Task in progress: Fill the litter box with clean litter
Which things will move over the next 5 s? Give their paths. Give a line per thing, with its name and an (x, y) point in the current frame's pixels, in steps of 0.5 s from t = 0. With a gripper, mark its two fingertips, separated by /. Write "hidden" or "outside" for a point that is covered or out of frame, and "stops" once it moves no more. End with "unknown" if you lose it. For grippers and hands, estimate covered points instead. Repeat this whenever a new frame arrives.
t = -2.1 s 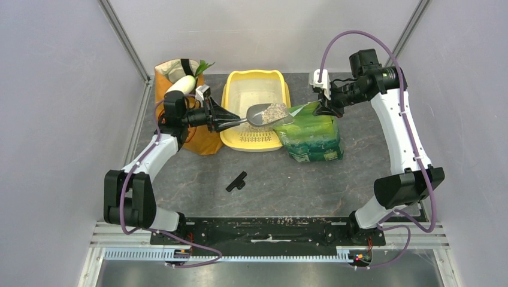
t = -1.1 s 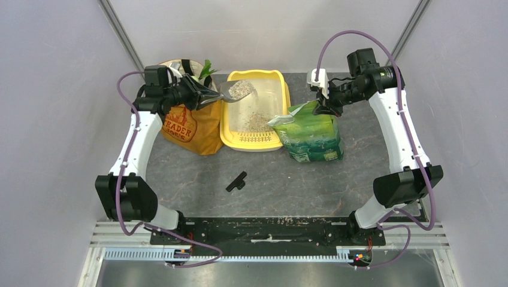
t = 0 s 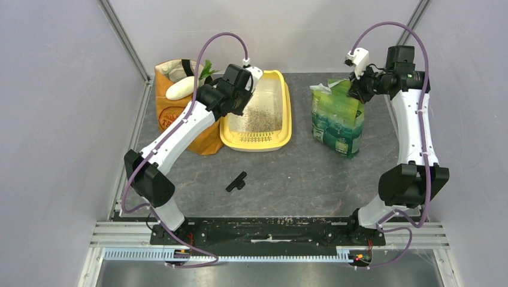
metal scoop: hidden (251, 117) (239, 126) (208, 150) (186, 163) (182, 168) stops
robot's left gripper: (236, 104)/(240, 106) (241, 114)/(245, 116) (228, 119)/(231, 121) (185, 147)/(188, 148) (164, 164)/(167, 163) (155, 168)/(164, 165) (139, 157)/(156, 157) (177, 149)/(194, 162) (216, 137)/(228, 154) (219, 130)/(233, 145) (231, 128)/(242, 143)
robot's right gripper: (348, 94)/(348, 94) (353, 115)/(357, 111) (351, 114)/(366, 101) (353, 98)/(371, 85) (346, 97)/(363, 81) (336, 107)/(352, 90) (327, 115)/(342, 97) (323, 123)/(336, 107) (348, 85)/(370, 70) (350, 108)/(365, 96) (350, 111)/(350, 111)

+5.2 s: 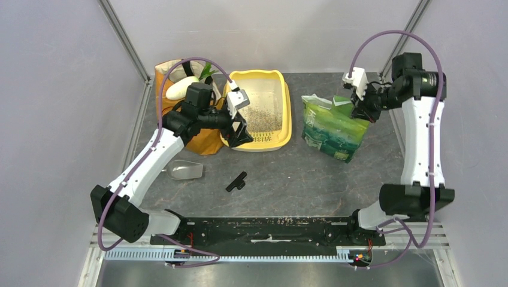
green litter bag: (334, 128) (318, 162) (317, 167) (317, 167) (315, 168) (315, 170) (315, 172) stops
robot's left gripper: (245, 121)/(253, 139) (277, 143)/(281, 164) (295, 145)/(299, 165) (299, 153)/(299, 153) (295, 154)/(296, 159) (305, 154)/(306, 157) (303, 162)/(303, 165) (302, 159)/(302, 159) (302, 160)/(302, 160) (302, 158)/(302, 160) (298, 159)/(298, 167)
robot's right gripper: (350, 116)/(350, 116) (331, 150)/(331, 150) (333, 151)/(333, 151) (332, 157)/(332, 150) (326, 157)/(330, 138) (327, 156)/(329, 145) (323, 140)/(329, 125) (329, 161)/(331, 149) (330, 169)/(336, 155) (325, 162)/(330, 147) (325, 166)/(329, 152)

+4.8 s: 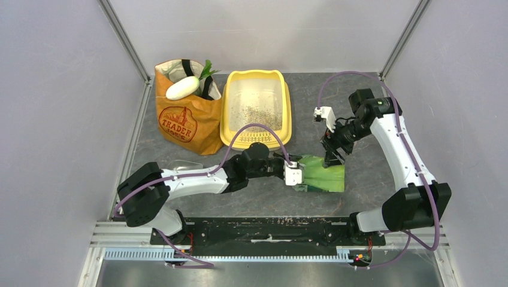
green litter bag: (317, 174) (317, 174) (315, 174) (313, 174) (309, 175) (307, 173) (304, 170) stops
black bag clip: hidden (237, 182) (237, 182) (237, 182) (237, 182) hidden hidden hidden hidden hidden (243, 164)
robot's left gripper: (302, 158)/(302, 161) (285, 160)/(284, 175) (287, 153)/(289, 168) (288, 165)/(288, 165) (285, 166)/(285, 166) (279, 153)/(279, 156) (232, 152)/(241, 171) (231, 172)/(237, 188) (238, 176)/(241, 183) (236, 175)/(236, 175) (238, 165)/(238, 165)
robot's right gripper: (324, 165)/(329, 151) (326, 167)/(328, 155) (326, 166)/(327, 159) (327, 166)/(327, 164) (324, 165)/(324, 165) (320, 158)/(320, 158) (317, 161)/(322, 146) (314, 155)/(322, 138) (314, 151)/(324, 133) (314, 150)/(324, 132) (310, 152)/(315, 132)

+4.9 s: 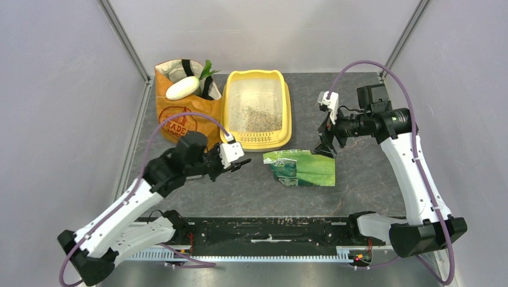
black bag clip: (240, 164) (260, 164) (273, 164) (274, 163) (273, 162) (274, 163) (272, 162) (267, 156) stops
robot's left gripper: (235, 165)/(235, 165) (261, 164)/(261, 164) (270, 161)/(270, 161) (263, 146)/(265, 162) (268, 147)/(272, 168) (275, 153)/(276, 166) (272, 158)/(272, 158) (263, 152)/(263, 152) stops
robot's right gripper: (312, 150)/(318, 131) (293, 170)/(290, 150) (283, 166)/(282, 156) (283, 162)/(283, 161) (283, 161)/(283, 160) (283, 161)/(283, 160) (289, 166)/(292, 145) (303, 159)/(308, 142) (315, 157)/(316, 151) (315, 156)/(315, 156) (315, 157)/(315, 157)

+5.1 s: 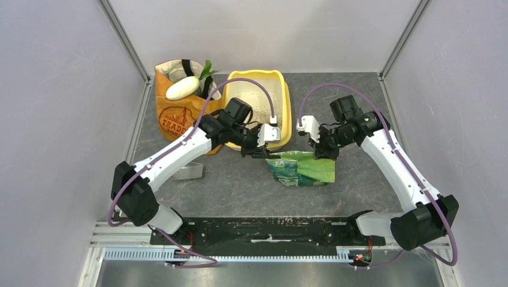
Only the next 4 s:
black bag clip: (268, 155) (277, 155) (281, 155) (282, 155) (283, 155) (283, 154) (285, 153) stops
robot's left gripper: (266, 154)/(266, 154) (276, 153)/(276, 153) (280, 154)/(280, 154) (280, 154)/(280, 154) (281, 155)/(281, 155) (281, 151)/(281, 160) (273, 139)/(274, 159) (264, 135)/(270, 155) (237, 104)/(252, 120)
robot's right gripper: (315, 157)/(315, 157) (314, 157)/(314, 157) (315, 162)/(317, 151) (321, 157)/(322, 156) (320, 157)/(320, 157) (320, 157)/(320, 157) (322, 157)/(322, 157) (325, 167)/(330, 151) (316, 128)/(332, 112)

